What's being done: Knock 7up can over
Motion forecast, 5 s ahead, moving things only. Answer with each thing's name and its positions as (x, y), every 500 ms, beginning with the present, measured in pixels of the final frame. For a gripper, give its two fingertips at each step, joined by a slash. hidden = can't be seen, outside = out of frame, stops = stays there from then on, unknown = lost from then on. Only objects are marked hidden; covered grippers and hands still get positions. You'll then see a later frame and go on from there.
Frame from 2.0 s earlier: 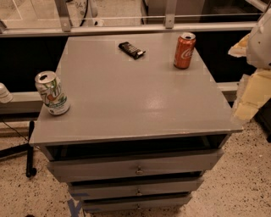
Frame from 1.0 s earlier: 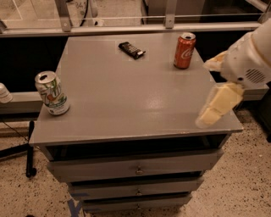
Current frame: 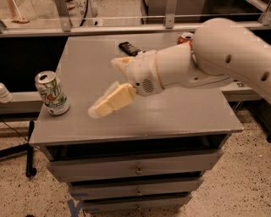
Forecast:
green and white 7up can: (53, 93) (53, 93) (53, 93) (53, 93) (53, 93) (53, 93) (53, 93) (61, 88) (77, 77) (96, 69) (115, 77)
robot gripper: (91, 114)/(113, 62) (81, 115)/(104, 62) (71, 116)/(96, 63) (61, 116)/(88, 66) (51, 116)/(79, 70) (42, 114)/(69, 75) (33, 105)/(53, 82) (47, 100)/(63, 80) (65, 91)/(79, 69) (87, 87)/(98, 62) (109, 96)/(113, 72)

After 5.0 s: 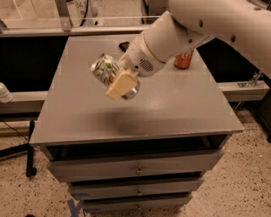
green and white 7up can: (115, 77) (133, 99) (144, 111) (143, 111) (139, 110) (138, 109) (138, 108) (136, 112) (135, 114) (136, 112) (137, 111)
robot gripper: (109, 96)/(113, 72) (128, 118)/(132, 94) (140, 130)/(144, 106) (139, 130)/(142, 106) (133, 128)/(137, 105) (131, 126)/(136, 103) (130, 124)/(136, 101) (126, 134)/(139, 94) (124, 136)/(141, 91) (126, 132)/(147, 87) (130, 130)/(158, 85)

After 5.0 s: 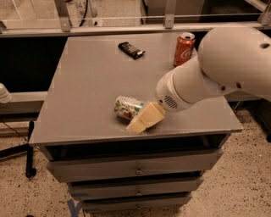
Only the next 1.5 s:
robot gripper: (130, 130)/(158, 85) (140, 129)/(167, 82) (149, 127)/(177, 78) (155, 126)/(184, 76)

